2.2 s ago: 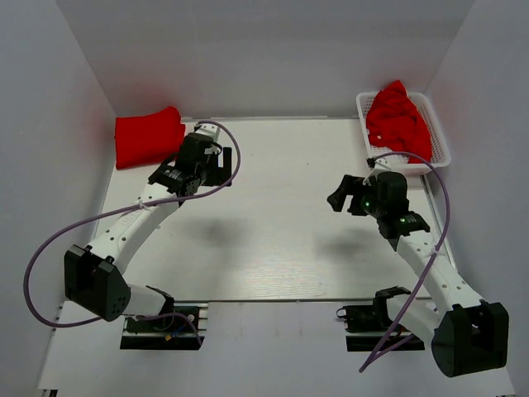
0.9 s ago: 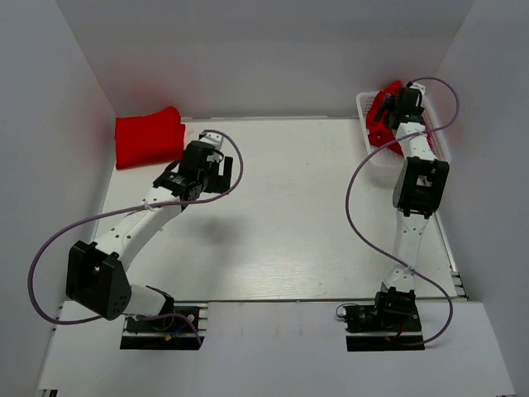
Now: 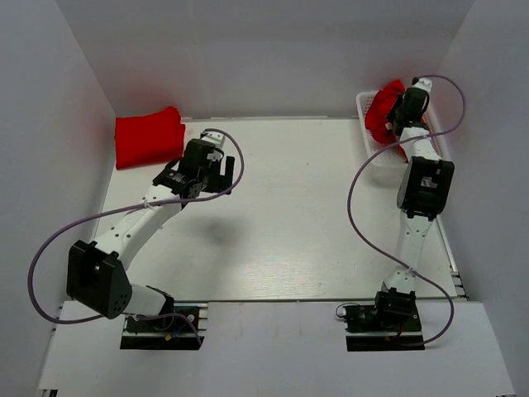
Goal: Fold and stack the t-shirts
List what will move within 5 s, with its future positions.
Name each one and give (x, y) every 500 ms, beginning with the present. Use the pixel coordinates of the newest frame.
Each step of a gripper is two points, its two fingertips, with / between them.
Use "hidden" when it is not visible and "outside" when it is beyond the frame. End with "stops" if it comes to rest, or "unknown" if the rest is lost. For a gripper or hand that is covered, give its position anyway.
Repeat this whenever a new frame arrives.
red t-shirt: (396, 122) (391, 98) (363, 98) (271, 175) (272, 214) (274, 214) (274, 214) (276, 212) (278, 211) (276, 212) (280, 206)
robot's left gripper: (202, 179)/(228, 183) (207, 182)/(233, 185) (204, 190)/(230, 191) (192, 196)/(219, 195) (194, 219)/(220, 218) (225, 257)/(247, 263) (232, 250)/(253, 258) (244, 248)/(244, 248) (248, 229)/(248, 229) (246, 229)/(246, 229) (240, 216)/(240, 216)
robot's right gripper: (394, 112)/(394, 112) (417, 53)/(417, 53) (371, 38)/(371, 38) (293, 137)/(293, 137) (298, 189)/(318, 188) (323, 202)/(347, 204) (326, 212)/(350, 215) (328, 220)/(351, 223) (318, 219)/(339, 222) (311, 218)/(326, 221) (325, 202)/(325, 202)

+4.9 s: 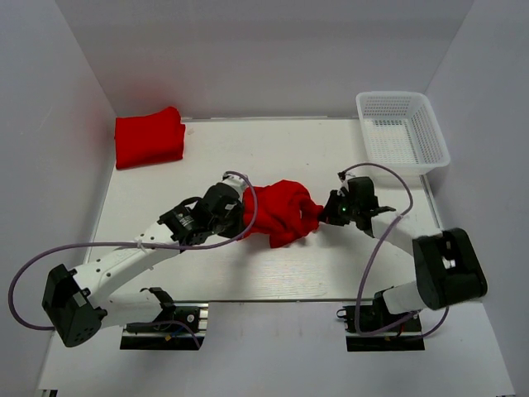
red t-shirt: (277, 213) (289, 186) (297, 136) (302, 134) (300, 151) (283, 190) (275, 177) (274, 178) (274, 178) (273, 176) (265, 185)
robot's left gripper: (244, 227)/(244, 227) (206, 151)/(206, 151) (154, 94)/(154, 94) (118, 69)/(118, 69) (122, 62)/(122, 62) (208, 102)/(208, 102) (200, 122)/(219, 122) (210, 121)/(232, 121) (222, 176)/(244, 175) (214, 180)/(237, 178) (228, 147)/(249, 147)
robot's right gripper: (318, 217)/(318, 217) (369, 144)/(369, 144) (433, 91)/(433, 91) (491, 73)/(491, 73) (467, 68)/(467, 68) (358, 114)/(358, 114) (338, 117)/(340, 117) (321, 112)/(342, 108) (308, 160)/(329, 160) (308, 189)/(329, 190) (274, 231)/(291, 227)

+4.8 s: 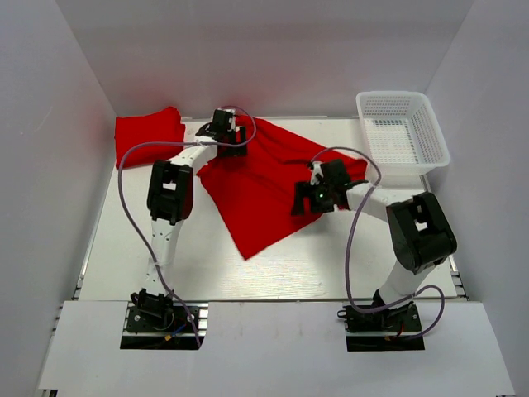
red t-shirt: (269, 183) (260, 187) (260, 187) (260, 187) (260, 187) (260, 187) (260, 187) (260, 187) (265, 165) (263, 142) (287, 161)
robot's left gripper: (222, 156)/(244, 155) (230, 145)/(251, 145) (205, 164)/(230, 162) (183, 254)/(208, 247) (192, 246)/(209, 240) (209, 235)/(209, 235) (208, 235)/(208, 235) (204, 238)/(204, 238) (201, 174)/(201, 174) (144, 80)/(144, 80) (93, 54)/(93, 54)
robot's right gripper: (291, 214)/(311, 212) (264, 231)/(280, 224) (282, 203)/(304, 196) (321, 221)/(347, 219) (325, 221)/(351, 220) (323, 221)/(347, 220) (329, 227)/(345, 225) (347, 226)/(347, 226) (359, 172)/(359, 172) (433, 102)/(433, 102) outside

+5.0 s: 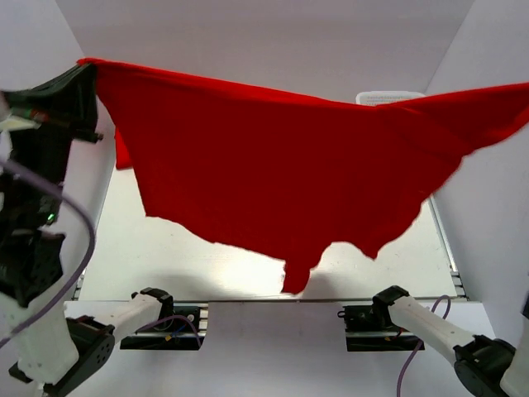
red t-shirt: (289, 164) (297, 210) (274, 218) (273, 213) (272, 197) (274, 197) (274, 201) stops
robot's left gripper: (86, 59)/(86, 59) (21, 93)/(21, 93) (160, 82)/(160, 82) (197, 146)/(197, 146) (201, 142)/(201, 142) (192, 146)/(192, 146) (186, 150)/(186, 150) (186, 167)/(186, 167) (180, 171)/(190, 169) (169, 153)/(192, 149) (191, 157)/(210, 154)
robot's right gripper: outside outside (445, 59)/(445, 59) (341, 111)/(341, 111) (328, 119)/(328, 119) (341, 123)/(341, 123) (347, 155)/(347, 155) (345, 179)/(345, 179) (330, 200)/(353, 209) (323, 173)/(344, 176) (303, 191)/(316, 187)

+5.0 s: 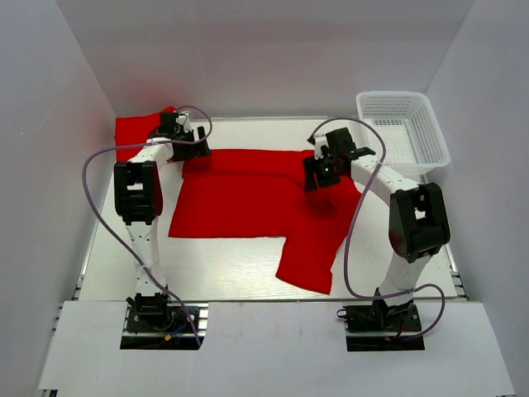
robot's left gripper: (190, 157)/(210, 154) (191, 157)/(211, 154) (184, 150)/(205, 146) (180, 161)/(202, 157) (179, 162)/(202, 158) (177, 171)/(199, 166) (167, 221)/(189, 207) (164, 238)/(181, 225) (174, 229)/(174, 229) (174, 228)/(174, 228) (176, 225)/(176, 225)
robot's right gripper: (304, 190)/(318, 185) (299, 203)/(308, 196) (310, 200)/(310, 200) (304, 190)/(304, 190) (306, 191)/(306, 191) (294, 203)/(310, 194) (316, 211)/(339, 209) (325, 229)/(350, 229) (326, 234)/(350, 234) (299, 262)/(319, 249) (299, 282)/(314, 262)

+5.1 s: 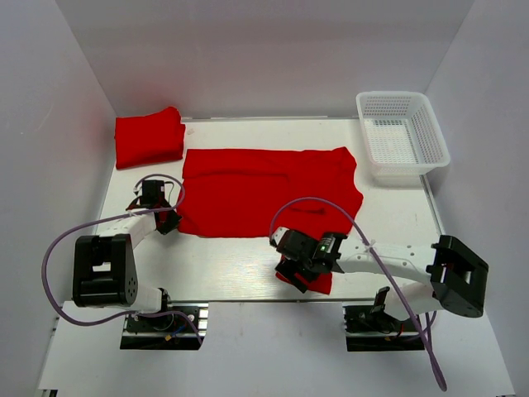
red t-shirt: (274, 203) (274, 203) (274, 203) (274, 202) (272, 196) (271, 190) (269, 183) (268, 180) stops
robot's left gripper: (177, 225)/(177, 225) (177, 225)/(177, 225) (177, 225)/(177, 225) (177, 224)/(177, 224) (177, 210)/(177, 210) (179, 194)/(179, 194) (178, 183)/(178, 183) (178, 173)/(178, 173) (180, 171)/(180, 171) (181, 172)/(181, 172) (169, 170)/(188, 157)
robot's right gripper: (299, 283)/(314, 262) (296, 283)/(308, 268) (297, 283)/(304, 275) (300, 272)/(300, 272) (308, 235)/(308, 235) (315, 197)/(315, 197) (318, 171)/(318, 171) (321, 157)/(321, 157) (319, 150)/(319, 150) (312, 148)/(312, 148) (301, 146)/(317, 129)

